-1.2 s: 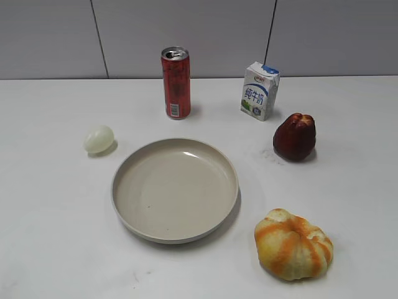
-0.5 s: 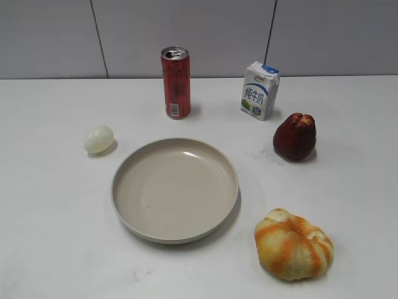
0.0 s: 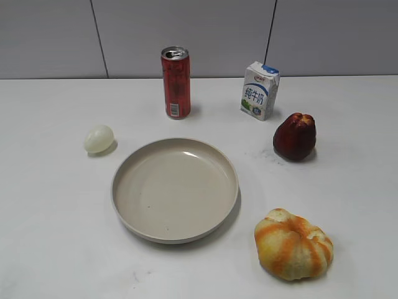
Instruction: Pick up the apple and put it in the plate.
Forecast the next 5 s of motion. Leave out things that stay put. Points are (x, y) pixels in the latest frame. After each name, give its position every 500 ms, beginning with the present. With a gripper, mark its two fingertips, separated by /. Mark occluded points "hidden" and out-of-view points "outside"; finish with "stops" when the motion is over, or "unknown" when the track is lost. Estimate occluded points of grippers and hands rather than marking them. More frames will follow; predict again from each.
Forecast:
dark red apple: (295, 137) (295, 137) (295, 137) (288, 137) (257, 138) (225, 139) (187, 161) (174, 176) stops
robot's right gripper: outside (394, 50)/outside (297, 87)/(330, 87) (288, 121)/(318, 120) (288, 126)/(316, 126) (247, 112)/(277, 107) (148, 150)/(178, 135) (162, 176)/(193, 155) (180, 132)/(214, 118) (289, 83)/(325, 78) (395, 105)/outside

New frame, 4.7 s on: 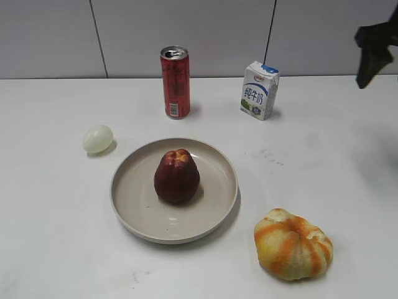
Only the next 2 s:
robot's right gripper: (362, 76)/outside outside outside outside outside

